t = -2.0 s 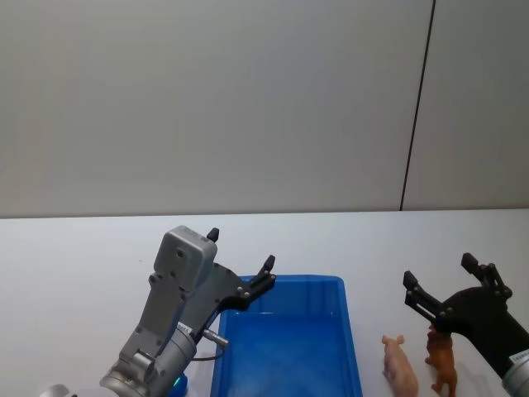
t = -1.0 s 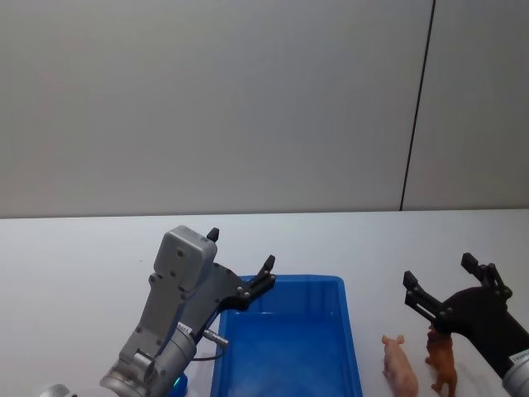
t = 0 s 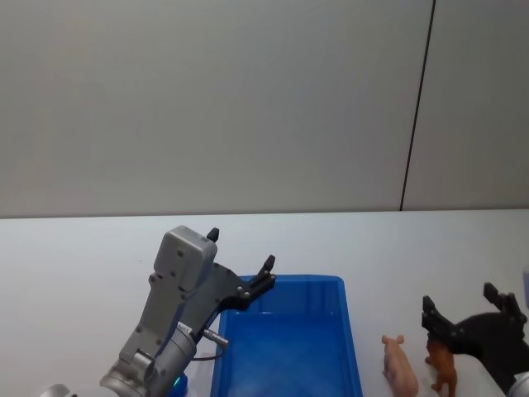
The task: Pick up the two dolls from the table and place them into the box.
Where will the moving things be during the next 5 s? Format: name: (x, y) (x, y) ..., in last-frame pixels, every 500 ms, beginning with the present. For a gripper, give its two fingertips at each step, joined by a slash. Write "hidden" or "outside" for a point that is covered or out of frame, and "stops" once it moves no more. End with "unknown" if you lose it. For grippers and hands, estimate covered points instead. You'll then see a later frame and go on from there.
brown toy lion: (441, 358) (441, 358) (441, 358) (442, 358) (445, 356) (418, 340) (385, 320) (351, 301) (280, 359) (262, 359) (262, 359)
robot's right gripper: (426, 303)/(484, 289) (442, 337)/(499, 325) (438, 357)/(493, 346) (436, 376)/(483, 366) (440, 385)/(462, 380) (435, 364)/(448, 361) (414, 334)/(428, 329) (358, 326)/(370, 320) (310, 330)/(339, 313) (328, 329)/(376, 305) (374, 337)/(427, 318)

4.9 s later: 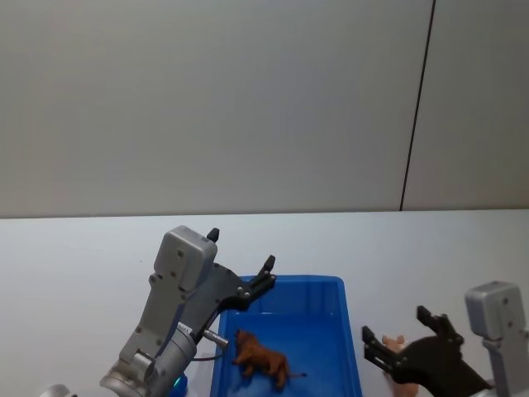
pink toy pig: (399, 368) (399, 368) (400, 367) (401, 366) (380, 364) (344, 361) (308, 358) (297, 359) (303, 363) (307, 366) (307, 366)
robot's left gripper: (215, 233)/(268, 259) (215, 233)/(268, 259) (215, 233)/(268, 259) (215, 233)/(268, 259) (215, 233)/(268, 259) (215, 233)/(268, 259) (215, 233)/(268, 259) (215, 233)/(268, 259) (215, 233)/(268, 259) (209, 237)/(261, 263) (178, 261)/(231, 285)
robot's right gripper: (366, 333)/(418, 313) (391, 360)/(444, 342) (384, 379)/(434, 362) (389, 384)/(418, 375) (396, 378)/(414, 372) (377, 340)/(396, 332) (329, 312)/(352, 300) (314, 310)/(359, 288) (358, 310)/(410, 292) (385, 313)/(439, 298) (393, 313)/(448, 299)

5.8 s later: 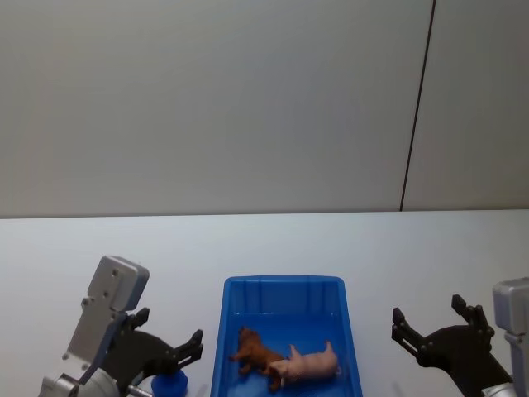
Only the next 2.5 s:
round blue toy: (169, 385) (169, 383) (169, 380) (174, 371) (202, 329) (231, 288)
robot's left gripper: (145, 314)/(195, 335) (142, 339)/(191, 361) (157, 358)/(184, 371) (162, 355)/(174, 361) (179, 307)/(187, 312) (226, 270)/(241, 279)

